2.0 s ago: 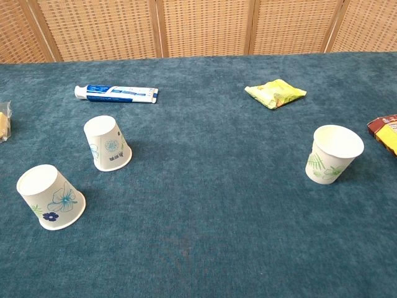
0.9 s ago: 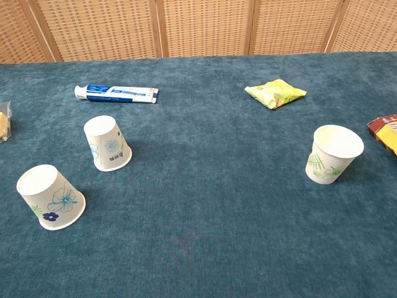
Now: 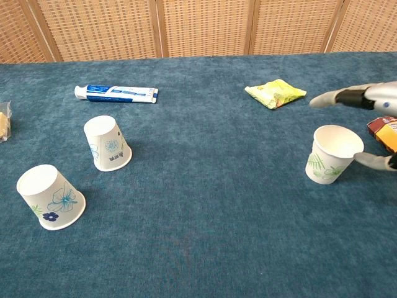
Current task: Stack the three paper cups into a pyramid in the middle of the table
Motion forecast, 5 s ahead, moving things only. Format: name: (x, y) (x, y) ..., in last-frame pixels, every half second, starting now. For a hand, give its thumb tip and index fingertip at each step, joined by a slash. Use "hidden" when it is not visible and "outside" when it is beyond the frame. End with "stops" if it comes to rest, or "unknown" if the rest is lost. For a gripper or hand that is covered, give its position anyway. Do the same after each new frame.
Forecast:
paper cup with green fern print: (332, 154) (332, 154) (332, 154) (341, 160) (339, 157) (310, 149) (298, 132) (303, 130) (316, 141) (320, 148) (321, 152)
right robot hand: (355, 156)/(311, 104) (344, 170)/(300, 122) (337, 171)/(294, 125) (325, 168)/(300, 145) (318, 163)/(297, 145) (294, 142)/(274, 126) (290, 115)/(272, 103) (304, 123)/(287, 101) (325, 132)/(306, 98) (338, 146)/(309, 105) (323, 154)/(294, 111)

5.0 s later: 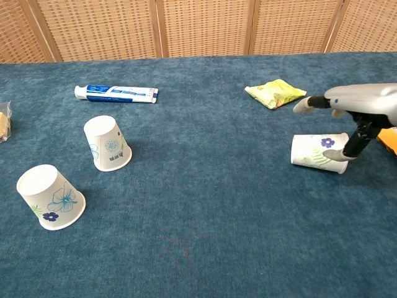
paper cup with green fern print: (321, 152) (321, 156) (321, 159) (321, 159) (321, 158) (324, 153) (324, 153) (324, 152) (322, 152) (295, 143) (276, 126)
right robot hand: (324, 153)/(295, 110) (310, 161)/(282, 117) (302, 167)/(277, 125) (301, 168)/(280, 131) (304, 165)/(284, 134) (320, 163)/(297, 126) (319, 166)/(295, 126) (322, 166)/(303, 134) (320, 164)/(304, 136) (294, 152)/(283, 122) (275, 131)/(269, 102)

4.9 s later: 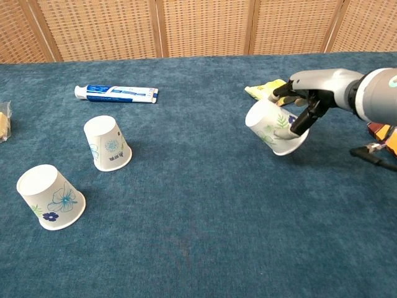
paper cup with green fern print: (276, 127) (275, 119) (279, 135) (282, 142) (283, 145) stops
left robot hand: outside outside outside outside outside outside (0, 195)/(59, 132) (0, 213)/(59, 153) (17, 220)/(71, 167) (31, 217)/(67, 187) (42, 206)/(60, 197)
right robot hand: (275, 132)/(269, 103) (276, 125)/(274, 94) (280, 137)/(273, 106) (301, 129)/(281, 98) (317, 110)/(292, 75) (341, 81)/(319, 38) (373, 79)/(349, 34) (379, 87)/(354, 43) (387, 94)/(362, 50) (392, 98)/(366, 55) (394, 97)/(369, 54)

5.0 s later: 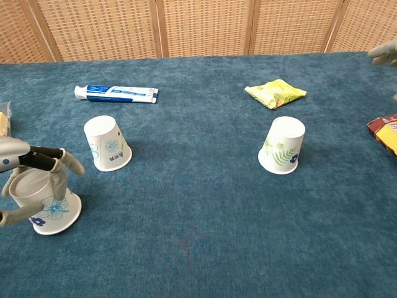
paper cup with blue hibiscus print: (46, 201) (84, 176) (146, 153) (187, 140) (213, 139) (226, 140) (228, 143) stops
left robot hand: (42, 206)/(60, 197) (81, 179)/(97, 172) (147, 155)/(161, 148) (191, 142)/(202, 136) (219, 144)/(229, 136) (222, 155)/(249, 129) (210, 137)/(244, 95) (113, 88)/(153, 37) (0, 87)/(43, 24) (0, 96)/(3, 34) outside
right robot hand: (394, 97)/(369, 54) (396, 98)/(372, 55) (396, 94)/(383, 50) outside outside outside outside (396, 102)/(378, 56) (368, 122)/(341, 73) (339, 145)/(311, 97) (311, 153)/(286, 106)

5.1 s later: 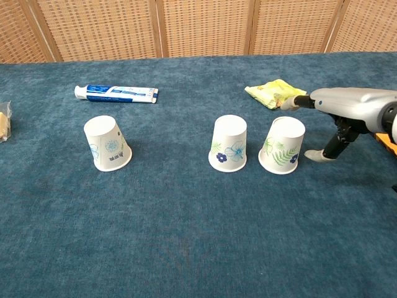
paper cup with green fern print: (282, 145) (282, 145) (282, 145) (283, 149) (281, 147) (273, 146) (261, 145) (257, 145) stops
paper cup with blue hibiscus print: (228, 143) (228, 143) (228, 143) (228, 143) (228, 143) (228, 143) (220, 143) (215, 143) stops
right robot hand: (306, 154)/(282, 108) (300, 156)/(277, 111) (296, 153)/(277, 117) (293, 154)/(280, 122) (290, 151)/(278, 122) (282, 150)/(270, 120) (269, 149)/(258, 119) (266, 149)/(254, 119) (267, 150)/(251, 118) (282, 149)/(263, 110) (316, 126)/(298, 84)

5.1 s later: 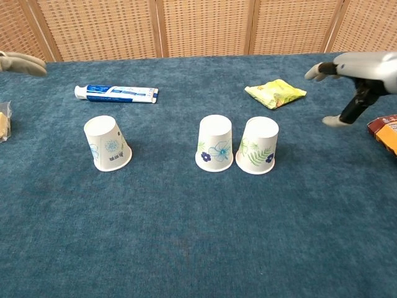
paper cup with round blue logo: (108, 143) (108, 143) (108, 143) (108, 143) (108, 143) (110, 133) (124, 98) (166, 85) (213, 88) (234, 102) (234, 104)
left robot hand: (0, 127)/(45, 73) (55, 147)/(100, 103) (86, 147)/(122, 108) (100, 147)/(135, 112) (102, 148)/(127, 130) (106, 137)/(128, 124) (117, 101)/(143, 86) (160, 88)/(186, 73) (210, 91)/(236, 77) (233, 106)/(256, 93) (233, 110)/(257, 96)
right robot hand: (324, 120)/(306, 78) (358, 112)/(341, 66) (370, 110)/(354, 66) (377, 110)/(361, 65) (376, 110)/(361, 66) (376, 109)/(361, 66) (376, 103)/(359, 57) (384, 95)/(369, 48) (396, 90)/(386, 42) outside outside

